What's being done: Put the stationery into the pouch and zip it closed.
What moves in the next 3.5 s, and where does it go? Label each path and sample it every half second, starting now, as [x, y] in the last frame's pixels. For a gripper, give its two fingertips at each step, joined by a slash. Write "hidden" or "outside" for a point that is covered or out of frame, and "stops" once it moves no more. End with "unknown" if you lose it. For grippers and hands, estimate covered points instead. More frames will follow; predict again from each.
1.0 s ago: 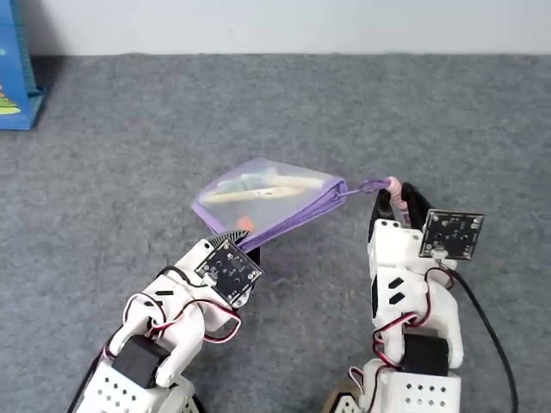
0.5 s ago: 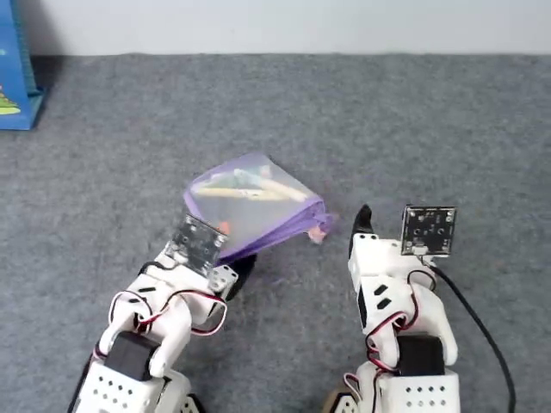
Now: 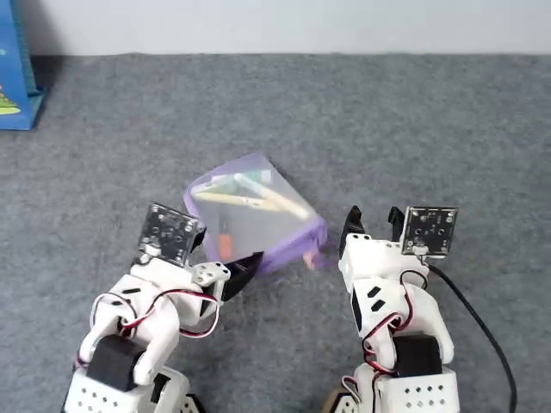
purple-trimmed mesh pouch: [252, 216] [254, 237] [255, 250] stops
yellow pen: [239, 201] [243, 225] [244, 239] stops
cream pen with white cap: [272, 196] [280, 233] [285, 255] stops
orange-capped pen: [224, 225] [227, 243] [229, 254] stops
green glue stick: [242, 178] [247, 188] [250, 194] stops
white and green eraser: [214, 188] [218, 193] stops
left gripper: [206, 227]/[263, 252] [174, 219]/[199, 229] [151, 226]/[157, 227] [155, 252]/[161, 254] [162, 263]/[168, 265] stops
right gripper: [356, 206]/[394, 206] [357, 217]/[376, 218] [360, 242]/[367, 242] [358, 273]/[365, 271] [355, 280]/[362, 278] stops

